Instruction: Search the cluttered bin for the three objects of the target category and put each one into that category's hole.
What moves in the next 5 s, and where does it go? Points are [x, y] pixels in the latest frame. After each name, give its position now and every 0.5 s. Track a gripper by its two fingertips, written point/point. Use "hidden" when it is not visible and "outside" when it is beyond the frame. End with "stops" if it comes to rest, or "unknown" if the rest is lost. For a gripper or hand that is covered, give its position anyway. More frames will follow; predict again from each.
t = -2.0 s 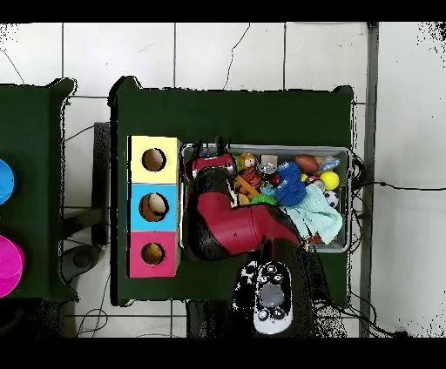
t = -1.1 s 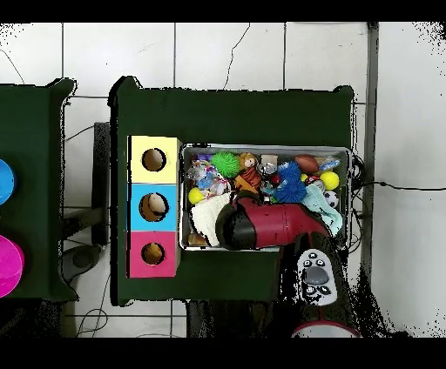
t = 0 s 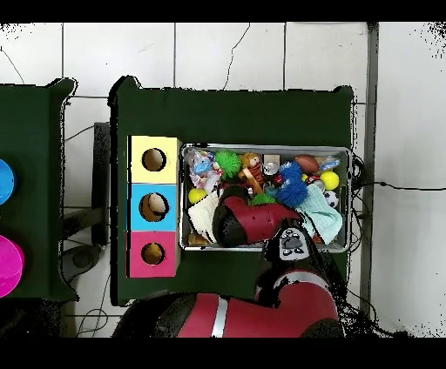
gripper: [233, 177]/[245, 176] [237, 174]/[249, 174] [237, 174]/[250, 174] [245, 162]/[258, 162] [252, 153]/[265, 153] [251, 149]/[264, 149] [251, 150]/[264, 149] [248, 157]/[261, 156] [242, 160]/[255, 159] [243, 156]/[255, 156] [249, 155]/[250, 155]

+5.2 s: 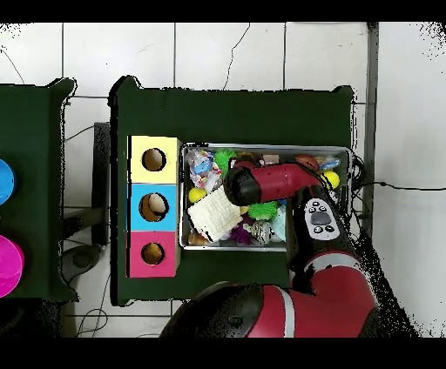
small plush lion: [244, 161] [235, 157] [231, 150] [231, 155] [219, 187] [199, 215] [177, 240] [157, 256] [152, 265] [152, 264] [153, 257]
gripper: [249, 156]/[249, 156] [239, 153]/[240, 153] [234, 142]/[235, 142] [236, 148]/[236, 148] [225, 184]/[226, 184] [205, 213]/[206, 214] [184, 237]/[184, 237] [165, 259]/[166, 259] [157, 268]/[158, 268] [159, 264]/[159, 264] [163, 256]/[163, 256]

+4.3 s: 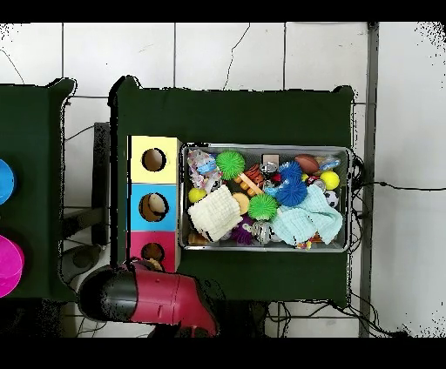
small plush lion: [151, 266] [152, 259] [154, 253] [155, 253] [154, 253] hidden hidden hidden hidden [153, 254] [153, 254]
gripper: [158, 267]/[159, 267] [162, 257]/[163, 257] [162, 253]/[163, 253] [160, 248]/[165, 251] [160, 244]/[172, 252] [155, 248]/[168, 256] [157, 231]/[171, 239] [194, 190]/[209, 196] [236, 138]/[251, 143] [258, 123]/[273, 128] [258, 126]/[272, 130]

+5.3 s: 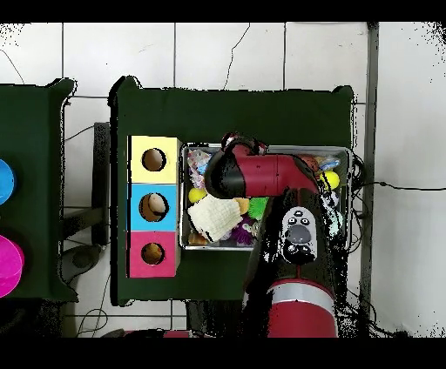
gripper: [243, 132]/[256, 136] [234, 139]/[247, 142] [240, 143]/[253, 146] [254, 147]/[267, 150] [266, 154]/[279, 158] [268, 160]/[280, 165] [257, 159]/[270, 163] [254, 156]/[267, 160] [259, 162]/[272, 166] [258, 161]/[271, 165] [247, 157]/[260, 161]

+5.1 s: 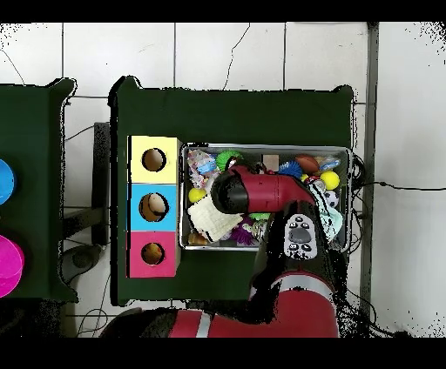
shiny silver toy: [263, 170] [260, 169] [260, 170] [260, 170] [260, 170] [261, 172] [265, 175] [268, 177] [275, 177] [283, 171] [282, 164]
gripper: [246, 157]/[259, 161] [236, 159]/[249, 162] [239, 160]/[251, 164] [238, 156]/[250, 160] [239, 156]/[252, 160] [244, 161]/[256, 166] [245, 163]/[257, 167] [246, 163]/[258, 168] [256, 172]/[268, 176] [271, 178]/[283, 183] [270, 174]/[282, 180]

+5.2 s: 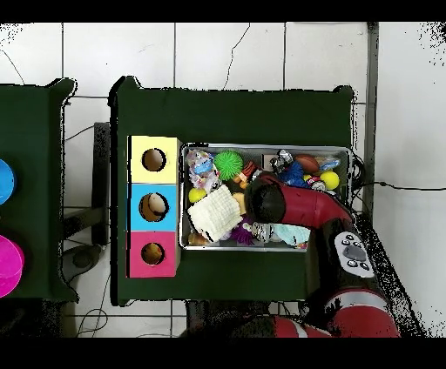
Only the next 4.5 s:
gripper: [263, 170]/[275, 176] [247, 159]/[259, 165] [240, 163]/[252, 168] [238, 163]/[250, 167] [243, 161]/[255, 166] [247, 160]/[259, 165] [247, 162]/[259, 167] [252, 162]/[263, 166] [261, 165]/[262, 165] [262, 164]/[263, 165]

